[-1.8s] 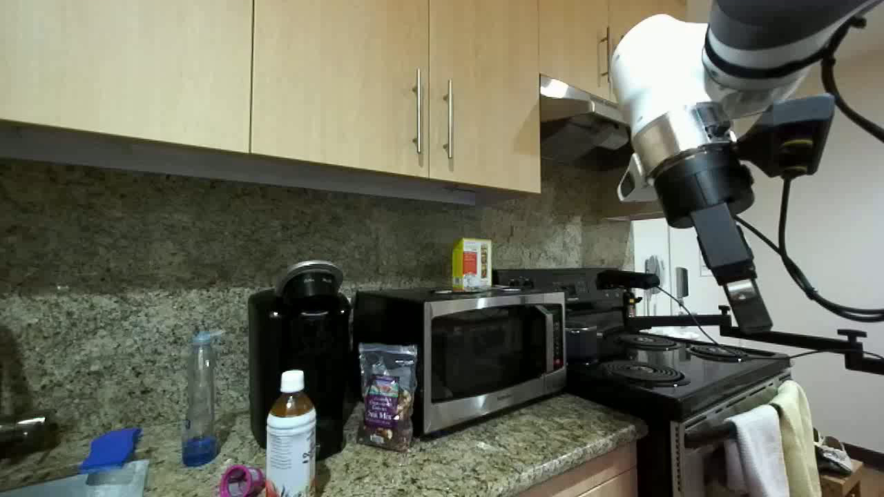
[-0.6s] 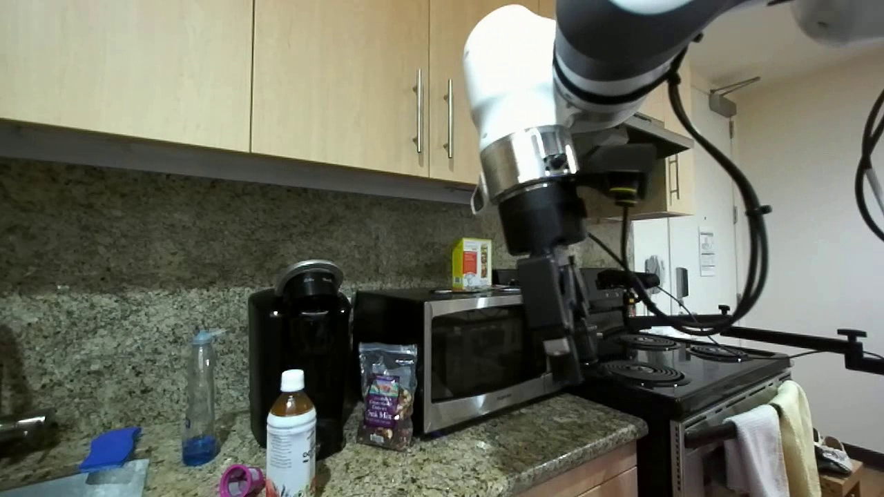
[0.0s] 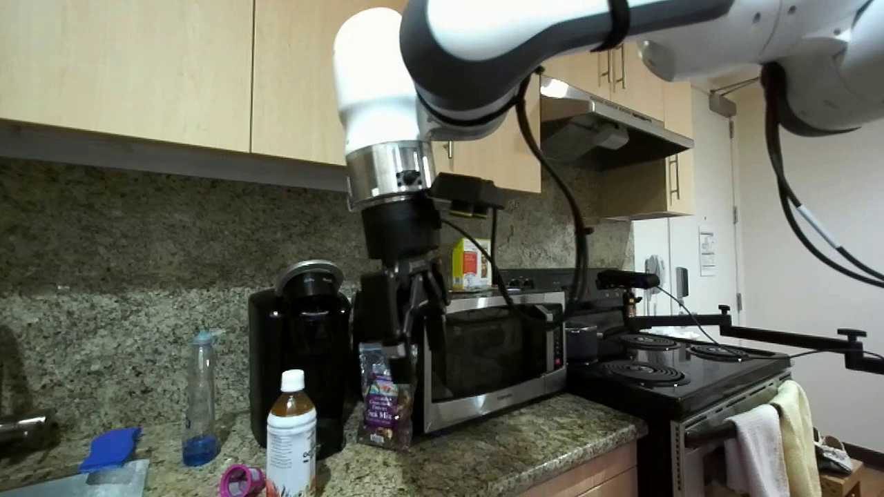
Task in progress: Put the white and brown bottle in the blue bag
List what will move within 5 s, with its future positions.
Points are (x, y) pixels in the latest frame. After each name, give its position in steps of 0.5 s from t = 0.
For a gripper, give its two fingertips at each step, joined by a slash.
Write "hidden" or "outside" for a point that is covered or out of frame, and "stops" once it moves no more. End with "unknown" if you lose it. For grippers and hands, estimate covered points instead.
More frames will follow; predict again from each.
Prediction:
gripper: (440, 350)/(407, 380) (392, 343)/(349, 372) (372, 344)/(324, 368) (344, 362)/(294, 386) (309, 348)/(256, 369) (309, 340)/(258, 359) (325, 352)/(277, 372) (323, 375)/(273, 394) (319, 378)/(276, 396) (309, 393)/(289, 403) (307, 394)/(295, 401)

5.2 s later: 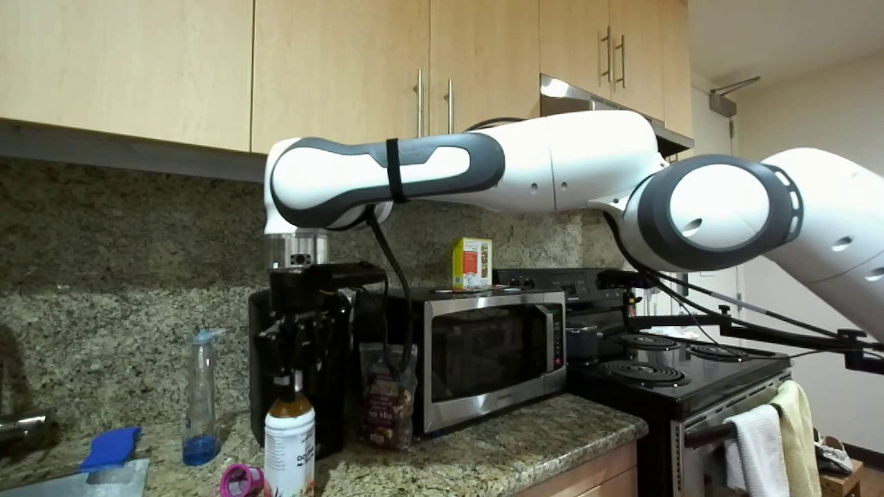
white and brown bottle: (290, 447) (290, 447) (289, 447) (287, 447) (286, 447) (287, 447) (287, 447) (287, 447) (287, 447) (289, 447) (279, 433)
gripper: (311, 389)/(290, 400) (314, 373)/(272, 392) (304, 383)/(262, 403) (292, 391)/(272, 401) (292, 391)/(273, 399) (301, 380)/(262, 397) (305, 373)/(260, 393) (310, 373)/(265, 392) (305, 384)/(277, 397) (301, 390)/(284, 398) (291, 366)/(272, 373)

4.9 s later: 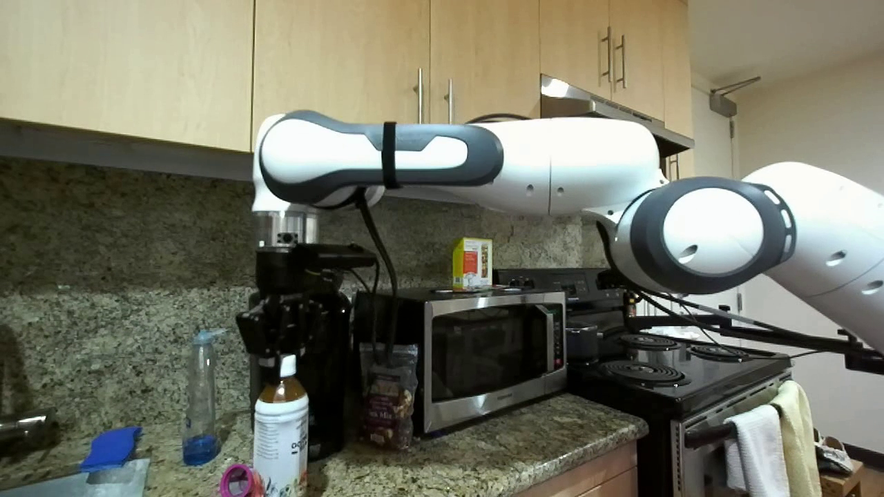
white and brown bottle: (280, 439) (271, 391) (265, 378) (285, 391) (305, 440) (289, 476) hidden hidden hidden hidden hidden
gripper: (293, 374)/(275, 382) (285, 308)/(266, 312) (272, 265)/(254, 266) (284, 270)/(275, 270) (290, 319)/(289, 321) (298, 394)/(296, 399) (233, 467)/(227, 480) outside outside outside outside

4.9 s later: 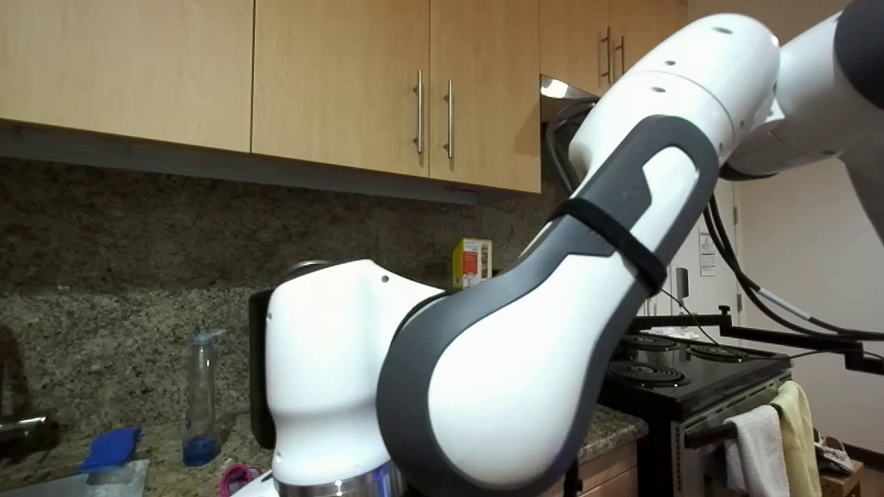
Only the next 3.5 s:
gripper: outside outside outside outside outside (304, 380)/(293, 448) (391, 288)/(371, 308) (442, 290)/(417, 303)

